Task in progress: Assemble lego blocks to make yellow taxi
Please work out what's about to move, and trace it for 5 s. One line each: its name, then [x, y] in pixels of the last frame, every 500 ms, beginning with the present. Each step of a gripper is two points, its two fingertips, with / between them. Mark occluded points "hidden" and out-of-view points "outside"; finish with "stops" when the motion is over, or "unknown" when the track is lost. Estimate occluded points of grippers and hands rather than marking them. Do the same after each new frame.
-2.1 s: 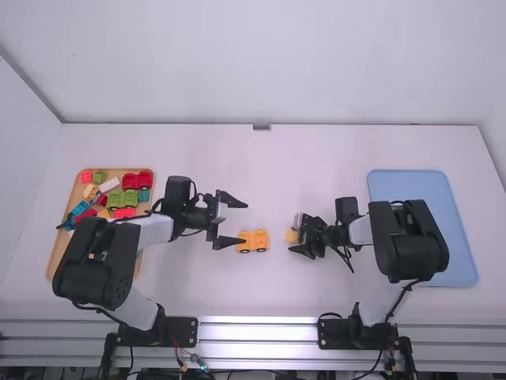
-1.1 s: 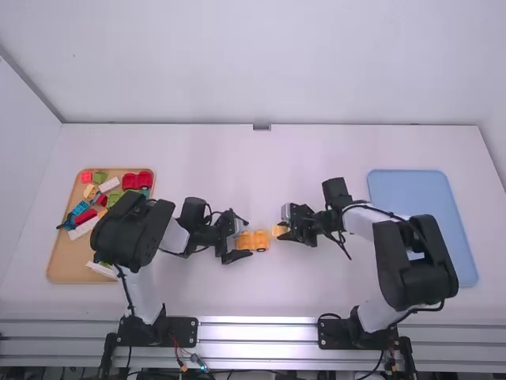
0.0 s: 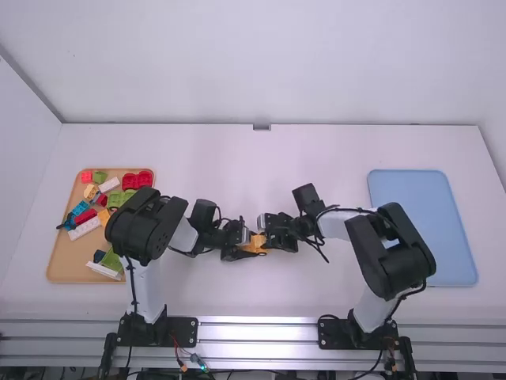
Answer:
yellow wheeled car base: [253, 245] [253, 246] [253, 246] [254, 245] [254, 245] [254, 245] [254, 245] [253, 242] [255, 237] [256, 231] [256, 230]
small yellow brick: [259, 241] [259, 241] [259, 242] [259, 242] [260, 243] [262, 245] [262, 244] [261, 240] [263, 234] [264, 228] [264, 227]
robot's left gripper: [257, 237]/[257, 254] [257, 238]/[256, 255] [257, 238]/[257, 255] [257, 238]/[257, 255] [257, 238]/[257, 255] [257, 238]/[257, 255] [257, 238]/[257, 255] [255, 234]/[256, 251] [259, 231]/[259, 248] [260, 219]/[260, 245] [249, 211]/[252, 241]
robot's right gripper: [262, 245]/[261, 237] [262, 246]/[262, 237] [261, 247]/[260, 239] [261, 248]/[261, 236] [264, 244]/[263, 230] [258, 241]/[258, 241] [262, 242]/[262, 242] [259, 238]/[259, 238] [267, 226]/[270, 205] [288, 223]/[301, 195] [285, 221]/[300, 194]

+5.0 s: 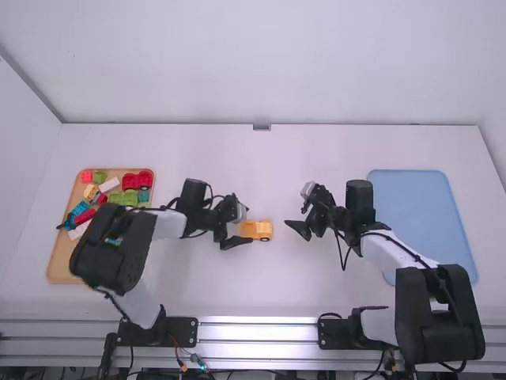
small yellow brick: [91, 192] [91, 192] [91, 192] [91, 192] hidden hidden hidden hidden hidden [124, 183] [199, 180]
robot's left gripper: [249, 211]/[252, 241] [161, 185]/[187, 197] [75, 210]/[106, 191] [46, 193]/[76, 182] [70, 185]/[90, 189] [76, 189]/[94, 194] [80, 190]/[95, 194] [84, 192]/[95, 194] [89, 196]/[95, 197] [89, 170]/[95, 172] [186, 160]/[190, 166]
robot's right gripper: [285, 221]/[300, 194] [285, 217]/[300, 190] [288, 200]/[307, 173] [289, 198]/[309, 172] [289, 195]/[309, 170] [289, 195]/[309, 171] [289, 196]/[309, 173] [289, 196]/[309, 173] [289, 197]/[309, 175] [278, 189]/[296, 167] [278, 175]/[295, 158]

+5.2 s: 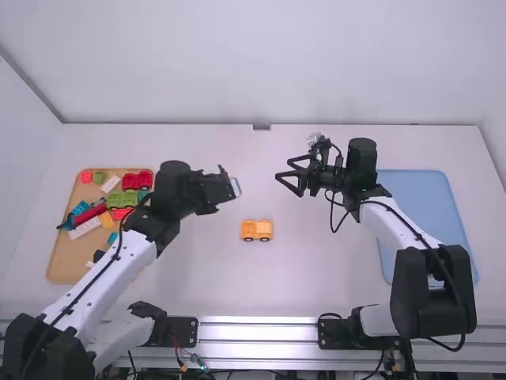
small yellow brick: [229, 178] hidden hidden hidden hidden hidden [262, 207] [263, 206] [263, 205] [262, 205] [254, 206]
robot's left gripper: [221, 175]/[224, 182] [249, 190]/[251, 196] [257, 184]/[259, 191] [260, 185]/[262, 192] [257, 174]/[267, 205] [252, 174]/[259, 208] [259, 187]/[261, 220] [259, 198]/[260, 216] [260, 202]/[260, 214] [261, 204]/[260, 213] [250, 203]/[250, 212]
robot's right gripper: [276, 176]/[287, 162] [261, 192]/[267, 182] [261, 191]/[269, 184] [261, 190]/[265, 186] [261, 190]/[265, 186] [270, 196]/[273, 190] [265, 209]/[266, 200] [263, 211]/[264, 202] [263, 211]/[263, 201] [262, 211]/[263, 201] [262, 222]/[263, 188]

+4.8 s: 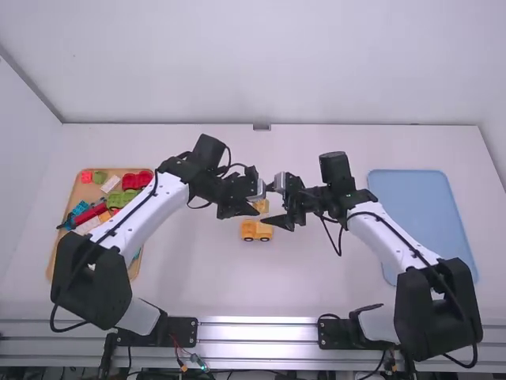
small yellow brick: [261, 206] [243, 205] [237, 213] [231, 221] [226, 228] stops
robot's left gripper: [258, 203]/[258, 212] [236, 201]/[235, 210] [217, 210]/[217, 219] [226, 223]/[226, 231] [223, 220]/[223, 236] [227, 205]/[221, 233] [236, 183]/[232, 214] [215, 187]/[216, 217] [219, 210]/[221, 239] [230, 221]/[230, 241] [227, 224]/[227, 236]
robot's right gripper: [261, 221]/[263, 189] [264, 216]/[267, 182] [269, 205]/[277, 172] [265, 199]/[276, 167] [269, 196]/[281, 165] [269, 196]/[281, 165] [269, 196]/[281, 165] [272, 211]/[281, 180] [269, 224]/[275, 191] [270, 225]/[277, 194] [269, 229]/[274, 198]

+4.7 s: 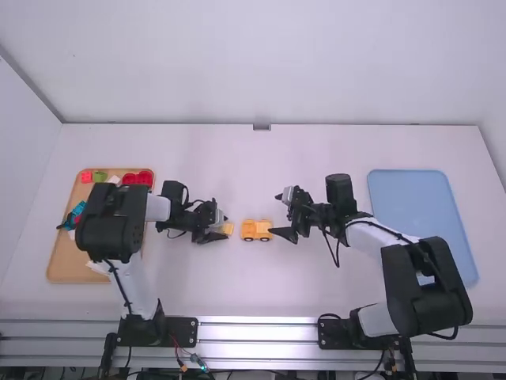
small yellow brick: [226, 228] [228, 227] [235, 223] [241, 224] [247, 225] [248, 227] [252, 230] stops
robot's left gripper: [227, 219]/[227, 237] [228, 225]/[228, 233] [235, 220]/[235, 229] [244, 220]/[245, 229] [247, 224]/[247, 232] [248, 225]/[248, 233] [252, 227]/[252, 236] [253, 224]/[253, 233] [253, 226]/[253, 234] [252, 224]/[252, 232] [252, 221]/[252, 236]
robot's right gripper: [269, 229]/[275, 198] [268, 229]/[274, 198] [270, 240]/[273, 209] [261, 244]/[261, 214] [258, 240]/[259, 213] [260, 238]/[261, 221] stops

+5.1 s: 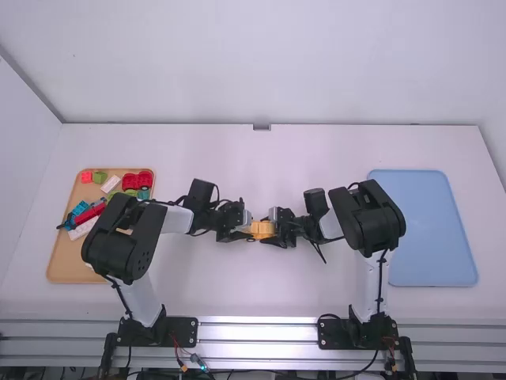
robot's left gripper: [253, 219]/[253, 236] [249, 221]/[249, 221] [256, 228]/[256, 228] [256, 228]/[256, 228] [251, 202]/[254, 230] [217, 171]/[228, 198] [145, 186]/[174, 179] [86, 216]/[116, 196] [95, 221]/[114, 208] [96, 221]/[109, 211] [101, 225]/[114, 216]
robot's right gripper: [261, 239]/[261, 222] [261, 239]/[261, 222] [261, 240]/[261, 223] [261, 239]/[261, 222] [261, 236]/[262, 219] [263, 244]/[267, 216] [277, 239]/[286, 211] [278, 227]/[288, 197] stops

